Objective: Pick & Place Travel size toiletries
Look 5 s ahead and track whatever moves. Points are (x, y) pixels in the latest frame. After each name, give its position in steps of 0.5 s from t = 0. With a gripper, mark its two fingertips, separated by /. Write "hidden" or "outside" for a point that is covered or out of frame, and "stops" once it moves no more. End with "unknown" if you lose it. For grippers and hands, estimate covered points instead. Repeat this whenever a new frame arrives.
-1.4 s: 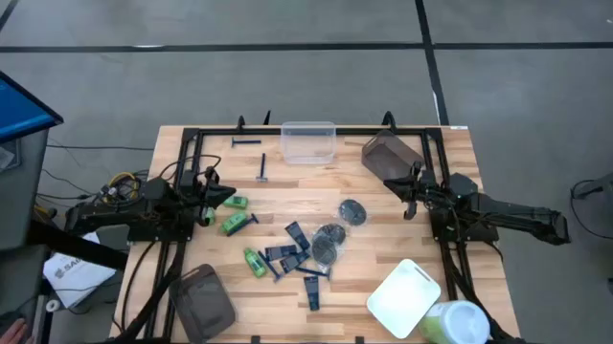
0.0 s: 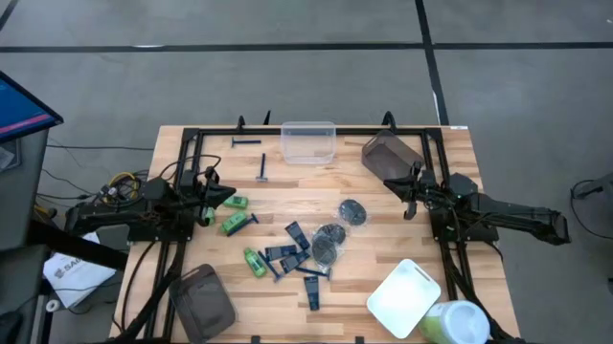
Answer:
round dark item in clear wrap: (352, 212) (352, 212) (352, 212) (352, 212) (352, 212) (352, 212) (352, 212) (352, 212) (352, 210) (357, 206) (362, 194)
robot's right gripper: (384, 182)/(384, 181) (384, 182)/(384, 181) (388, 177)/(388, 176) (388, 161)/(392, 154) (361, 182)/(368, 169) (362, 210)/(370, 198) (370, 219)/(375, 206) (370, 218)/(372, 212) (372, 215)/(372, 215) (372, 211)/(372, 211) (371, 197)/(371, 197)

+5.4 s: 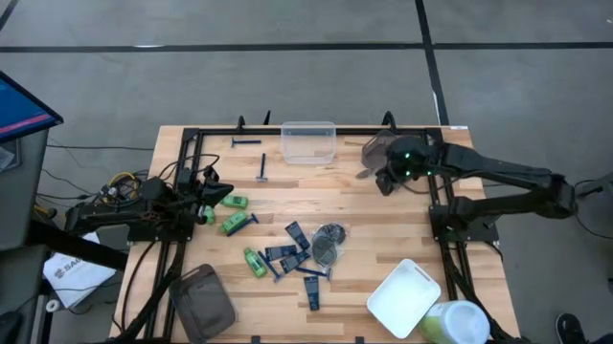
round dark item in clear wrap: (368, 172) (386, 149) (384, 153) (385, 153) (385, 153) (384, 155) (382, 158) stops
robot's right gripper: (375, 171)/(375, 171) (393, 144)/(393, 144) (396, 152)/(396, 152) (393, 158)/(404, 151) (396, 156)/(408, 150) (400, 161)/(401, 160) (378, 149)/(379, 148) (361, 153)/(362, 151) (344, 210)/(349, 196) (346, 234)/(348, 220) (348, 234)/(350, 223)

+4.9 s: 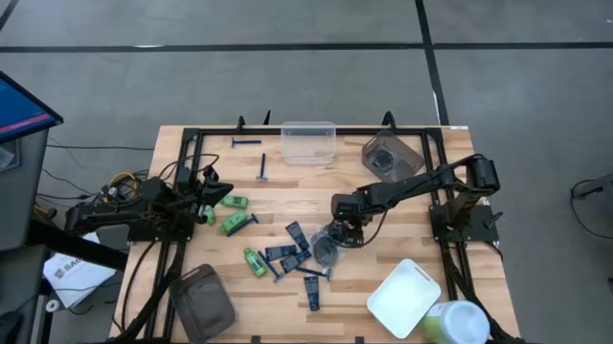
round dark item in clear wrap: (332, 235) (333, 226) (333, 216) (341, 180) (366, 157) (381, 155) (387, 159) (394, 165) stops
robot's right gripper: (347, 235)/(349, 222) (351, 230)/(351, 229) (346, 214)/(346, 214) (352, 180)/(352, 180) (389, 153)/(389, 153) (406, 150)/(406, 150) (402, 158)/(409, 156) (362, 183)/(374, 174) (349, 240)/(356, 226) (341, 268)/(347, 250) (339, 266)/(344, 252)

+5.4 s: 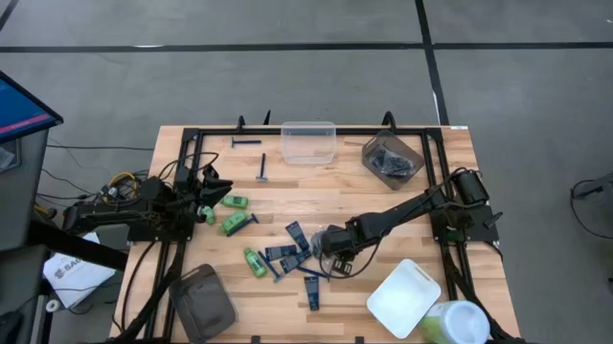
round dark item in clear wrap: (324, 247) (325, 239) (351, 173) (378, 153) stops
round dark item in clear wrap: (323, 246) (323, 246) (323, 246) (323, 246) (323, 246) (323, 246) (323, 246) (323, 246) (322, 245) (322, 244) (331, 229)
robot's right gripper: (342, 255)/(342, 255) (339, 248)/(339, 248) (358, 184)/(358, 184) (381, 163)/(381, 163) (387, 162)/(391, 159) (366, 162)/(377, 155) (341, 213)/(344, 200) (339, 243)/(339, 229) (337, 254)/(336, 239) (335, 246)/(335, 244) (332, 226)/(332, 226)

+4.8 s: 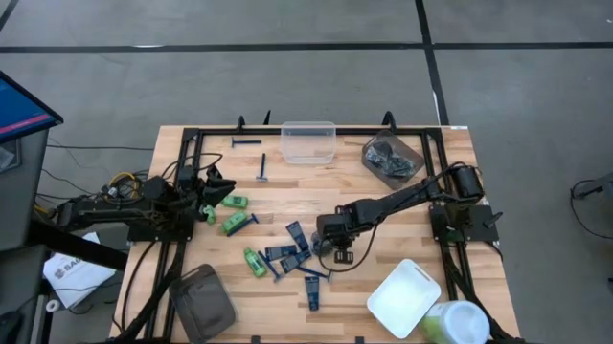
round dark item in clear wrap: (323, 243) (343, 208) (364, 174) (378, 152) (382, 151) stops
blue disposable razor: (262, 168) (262, 168) (262, 168) (262, 168) (262, 168) (262, 168) (262, 168) (262, 168) hidden (269, 166) (250, 205)
robot's left gripper: (236, 182)/(234, 186) (236, 182)/(234, 186) (235, 181)/(234, 186) (234, 181)/(232, 185) (246, 181)/(245, 185) (267, 173)/(270, 176) (254, 158)/(267, 163) (257, 163)/(268, 167) (260, 170)/(266, 172) (265, 171)/(266, 171) (270, 192)/(271, 193)
robot's right gripper: (335, 241)/(335, 241) (344, 186)/(344, 186) (396, 160)/(396, 160) (400, 165)/(404, 163) (387, 151)/(401, 144) (397, 163)/(405, 156) (397, 178)/(403, 170) stops

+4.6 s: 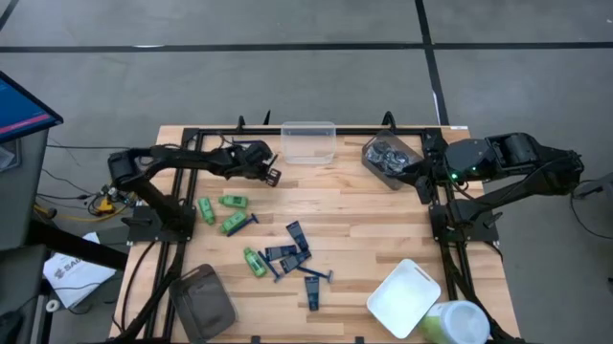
blue disposable razor: (269, 166) (246, 215) (222, 264) (198, 312) (202, 314) (206, 315) (210, 316) stops
robot's left gripper: (268, 169)/(269, 170) (264, 211)/(264, 212) (222, 292)/(222, 293) (188, 317)/(189, 318) (195, 307)/(196, 308) (195, 306)/(199, 308) (230, 278)/(233, 279) (221, 153)/(222, 154) (248, 126)/(256, 131) (241, 140)/(253, 144) (235, 142)/(247, 140)

